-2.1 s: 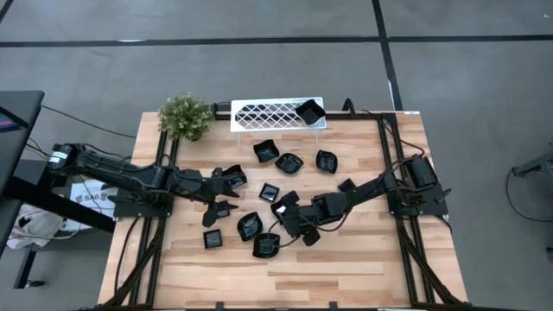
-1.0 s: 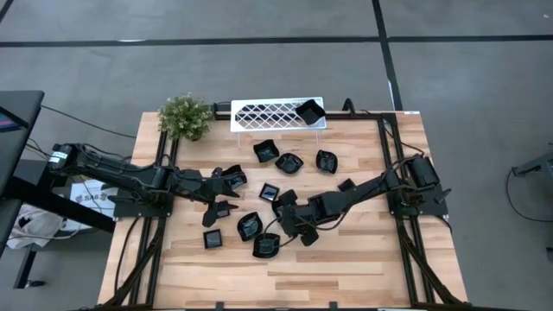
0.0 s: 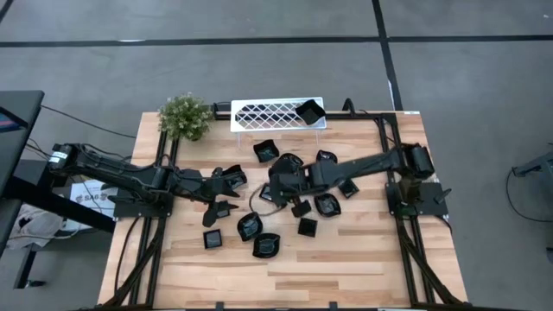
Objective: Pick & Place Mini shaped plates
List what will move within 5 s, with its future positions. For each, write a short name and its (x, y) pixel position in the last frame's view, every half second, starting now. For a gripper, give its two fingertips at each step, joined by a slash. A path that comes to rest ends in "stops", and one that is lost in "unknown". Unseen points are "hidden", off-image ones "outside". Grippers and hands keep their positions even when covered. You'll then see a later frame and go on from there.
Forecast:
black square mini bowl: (282, 172) (293, 137) (309, 109) stops
robot's left gripper: (240, 197)/(239, 206) (241, 192)/(240, 201) (242, 191)/(242, 200) (244, 183)/(244, 193) (244, 182)/(245, 193) (244, 182)/(245, 193) (244, 182)/(245, 193) (244, 182)/(245, 193) (244, 183)/(244, 193) (244, 183)/(245, 193) (236, 175)/(238, 184)
robot's right gripper: (281, 188)/(281, 188) (289, 149)/(289, 149) (302, 119)/(302, 119) (307, 108)/(307, 108) (310, 105)/(310, 105) (307, 115)/(307, 115) (309, 116)/(309, 115) (310, 117)/(310, 109) (306, 143)/(304, 134) (301, 176)/(300, 170) (287, 191)/(286, 185)

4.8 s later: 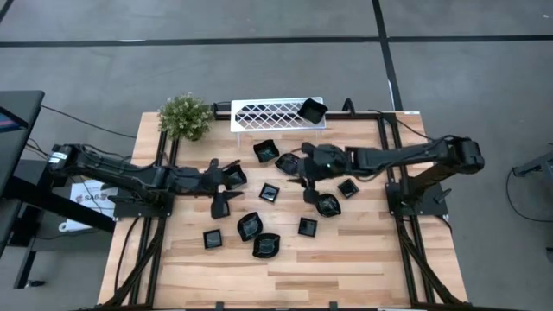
robot's right gripper: (287, 181)/(287, 175) (290, 200)/(289, 194) (291, 205)/(290, 199) stops

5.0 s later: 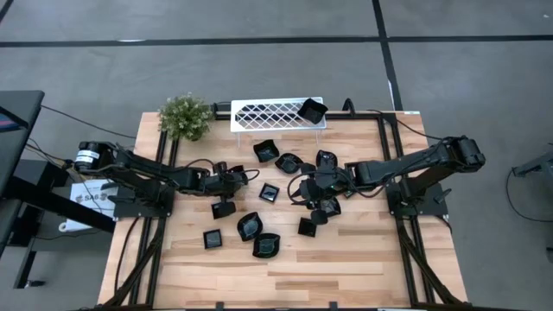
black square mini bowl: (235, 176) (238, 173) (239, 173) (241, 181) (244, 189) (246, 198) stops
robot's left gripper: (238, 187)/(238, 189) (237, 183)/(237, 183) (237, 183)/(238, 183) (237, 192)/(237, 192) (238, 202)/(238, 203) (238, 210)/(238, 210) (239, 205)/(239, 206) stops
robot's right gripper: (292, 205)/(291, 199) (292, 205)/(290, 199) (292, 205)/(290, 199) (287, 205)/(286, 199) (269, 204)/(268, 198) (267, 216)/(265, 210) (257, 180)/(258, 174) (249, 190)/(249, 184) (250, 194)/(251, 184) (249, 192)/(250, 185) (250, 188)/(250, 188)

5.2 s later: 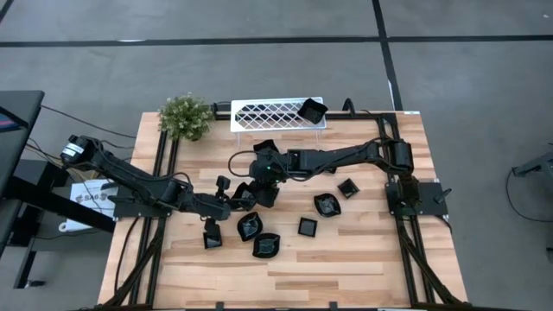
black square mini bowl: (245, 196) (245, 196) (245, 195) (245, 195) (250, 192) (257, 173) (265, 154) (283, 132) (301, 110) (309, 103) (312, 108)
robot's left gripper: (241, 205)/(240, 206) (241, 205)/(240, 205) (241, 205)/(240, 205) (241, 205)/(241, 205) (245, 201)/(244, 204) (244, 193)/(244, 197) (239, 185)/(239, 189) (235, 182)/(236, 186) stops
robot's right gripper: (249, 188)/(250, 188) (250, 190)/(251, 186) (251, 192)/(252, 184) (251, 188)/(251, 187) (251, 188)/(251, 188) (254, 182)/(254, 182) (275, 133)/(275, 133) (318, 89)/(318, 89) (322, 93)/(322, 93) (321, 98)/(321, 98) (319, 99)/(324, 97)

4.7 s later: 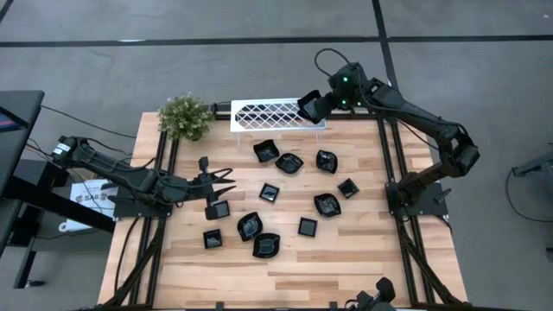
robot's left gripper: (235, 182)/(236, 186) (235, 182)/(236, 186) (235, 182)/(236, 186) (244, 171)/(245, 176) (260, 153)/(262, 161) (267, 157)/(269, 165) stops
robot's right gripper: (322, 98)/(322, 98) (319, 99)/(326, 95) (326, 96)/(335, 89) (316, 153)/(321, 145) (305, 187)/(308, 177) (305, 194)/(307, 183) stops

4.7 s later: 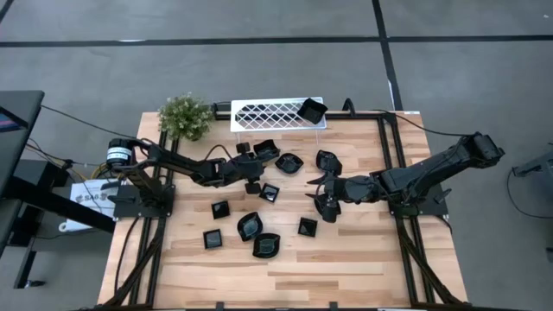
robot's left gripper: (263, 158)/(265, 167) (264, 159)/(265, 167) (262, 159)/(261, 165) (264, 155)/(261, 161) (276, 160)/(273, 164) (280, 162)/(276, 163) (286, 164)/(282, 164) (274, 167)/(273, 171) (229, 176)/(232, 186) (223, 185)/(224, 196) (224, 187)/(224, 197)
robot's right gripper: (306, 195)/(307, 184) (305, 195)/(307, 184) (305, 195)/(307, 184) (305, 195)/(307, 184) (306, 195)/(307, 184) (306, 195)/(307, 184) (306, 195)/(307, 184) (297, 188)/(299, 179) (268, 175)/(269, 170) (265, 168)/(264, 163) (268, 165)/(267, 160)

